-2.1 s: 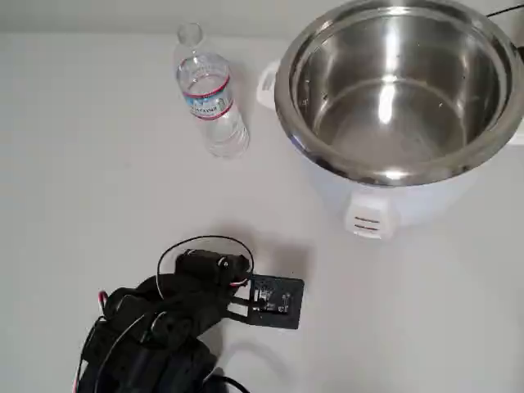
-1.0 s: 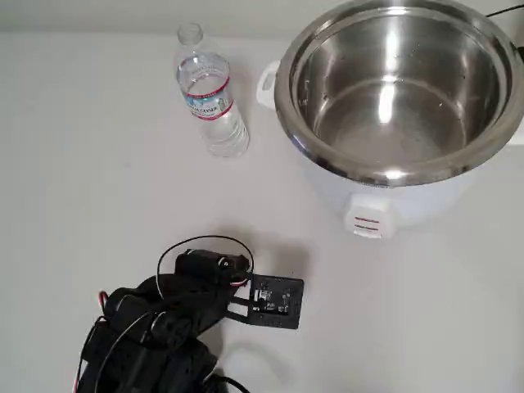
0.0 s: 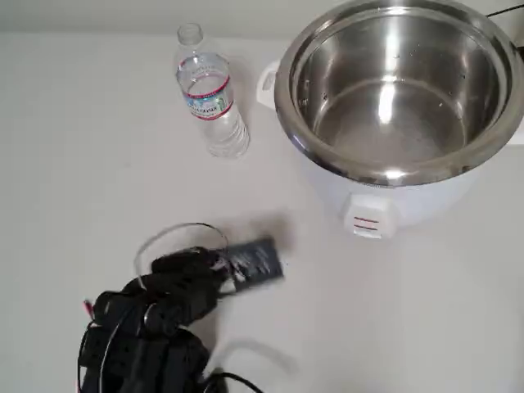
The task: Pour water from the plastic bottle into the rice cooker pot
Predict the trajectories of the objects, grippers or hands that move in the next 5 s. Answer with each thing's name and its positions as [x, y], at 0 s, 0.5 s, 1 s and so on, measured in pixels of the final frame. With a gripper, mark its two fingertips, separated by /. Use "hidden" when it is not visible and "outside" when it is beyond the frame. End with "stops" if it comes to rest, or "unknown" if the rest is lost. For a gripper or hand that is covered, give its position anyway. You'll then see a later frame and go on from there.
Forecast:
clear plastic water bottle: [210, 97] [210, 97] [210, 97] [218, 93] [227, 87] [242, 72] [264, 42] [287, 12] [305, 7] [324, 10] [337, 16]
gripper: [230, 261]/[230, 261] [197, 198]/[159, 190] [234, 128]/[177, 125] [253, 101]/[196, 99] [256, 90]/[237, 88] [225, 67]/[211, 66] [223, 11]/[205, 4] outside outside outside outside

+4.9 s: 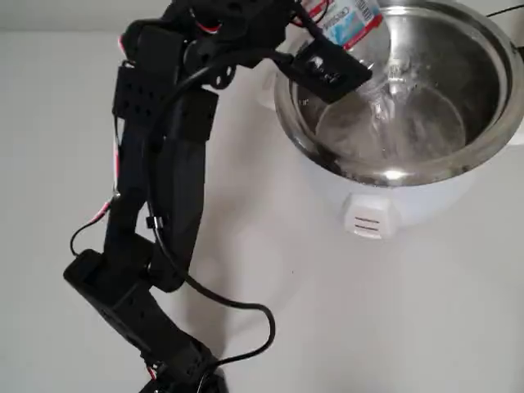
clear plastic water bottle: [337, 16] [337, 15] [337, 14] [350, 8] hidden [127, 12] [129, 55] [180, 91] [197, 102] [222, 86] [223, 86]
gripper: outside outside outside outside outside outside [135, 31]/[118, 30] [198, 111]/[186, 110] [227, 114]/[200, 112] [256, 98]/[208, 96] [254, 107]/[203, 102]

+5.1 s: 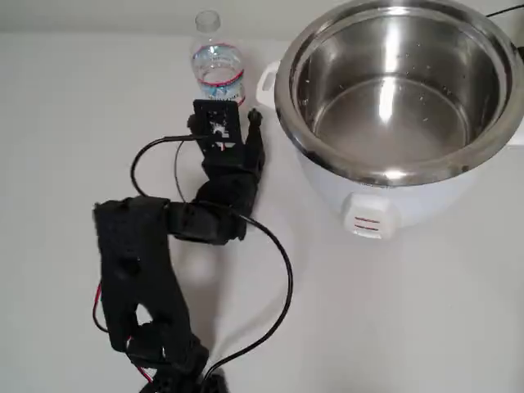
gripper: [253, 108]/[200, 103] [255, 131]/[198, 111] [241, 162]/[200, 112] [239, 254]/[239, 242] [238, 278]/[238, 278] stops

